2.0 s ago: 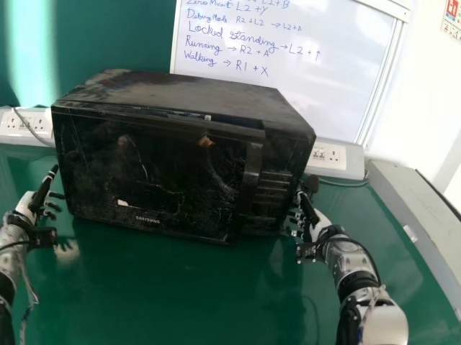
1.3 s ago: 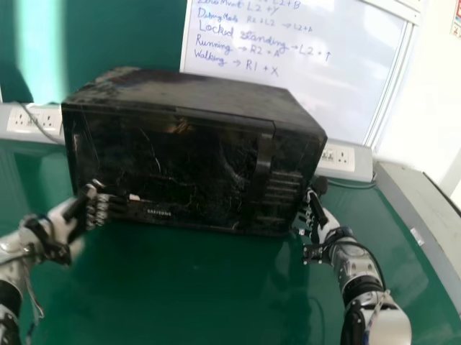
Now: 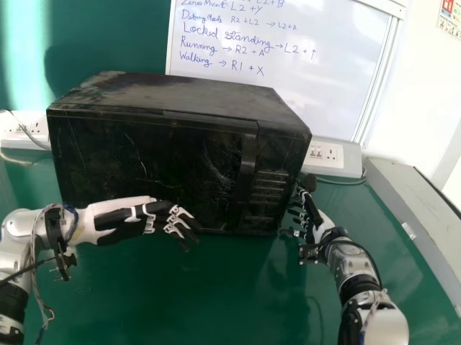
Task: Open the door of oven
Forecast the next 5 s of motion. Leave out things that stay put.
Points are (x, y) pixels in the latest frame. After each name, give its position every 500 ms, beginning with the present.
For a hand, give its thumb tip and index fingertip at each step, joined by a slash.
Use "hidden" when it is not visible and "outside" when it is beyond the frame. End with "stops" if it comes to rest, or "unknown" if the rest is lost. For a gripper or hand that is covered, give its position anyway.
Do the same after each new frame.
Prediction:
left robot hand: (169, 204)/(202, 229) (147, 190)/(205, 230) (111, 139)/(200, 174) (130, 139)/(205, 163) (143, 142)/(205, 160) (146, 146)/(202, 165) (147, 143)/(199, 163) (160, 141)/(201, 164) (175, 141)/(208, 166) (188, 142)/(219, 169) (206, 144)/(234, 172)

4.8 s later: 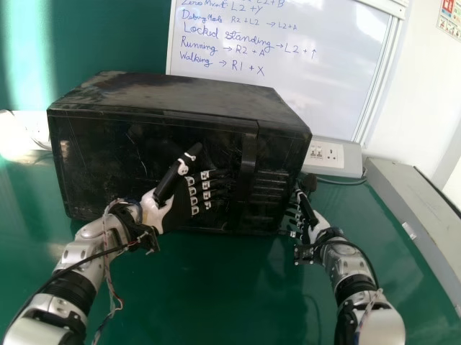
left robot hand: (200, 144)/(230, 172) (215, 144)/(238, 173) (230, 151)/(242, 178) (241, 156)/(247, 182) (257, 166)/(254, 189) (269, 174)/(259, 193) (269, 172)/(263, 195) (267, 168)/(265, 198) (262, 165)/(263, 201) (260, 163)/(262, 202) (258, 162)/(260, 201)

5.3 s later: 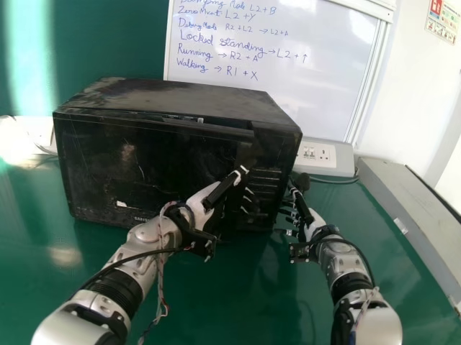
black microwave oven door: (149, 178) (144, 177) (142, 179) (140, 181) (141, 185) (142, 189) (141, 192) (139, 196) (135, 199) (131, 203) (124, 208)
left robot hand: (254, 160)/(258, 198) (238, 155)/(251, 197) (235, 159)/(251, 195) (235, 156)/(255, 188) (227, 157)/(252, 195) (221, 163)/(251, 203) (214, 168)/(247, 211) (204, 172)/(241, 218) (189, 182)/(228, 230) (176, 191)/(214, 244) (153, 204)/(192, 260)

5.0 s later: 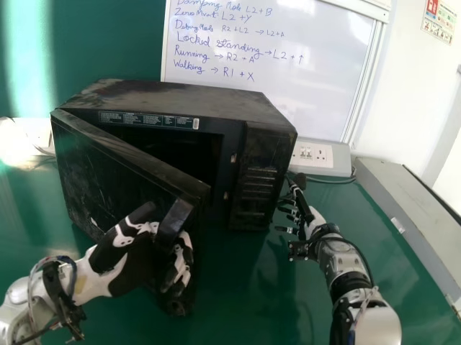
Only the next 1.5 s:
black microwave oven door: (124, 208) (112, 216) (97, 221) (89, 222)
left robot hand: (153, 204)/(192, 260) (117, 223)/(130, 278) (77, 224)/(73, 293) (57, 231)/(60, 294)

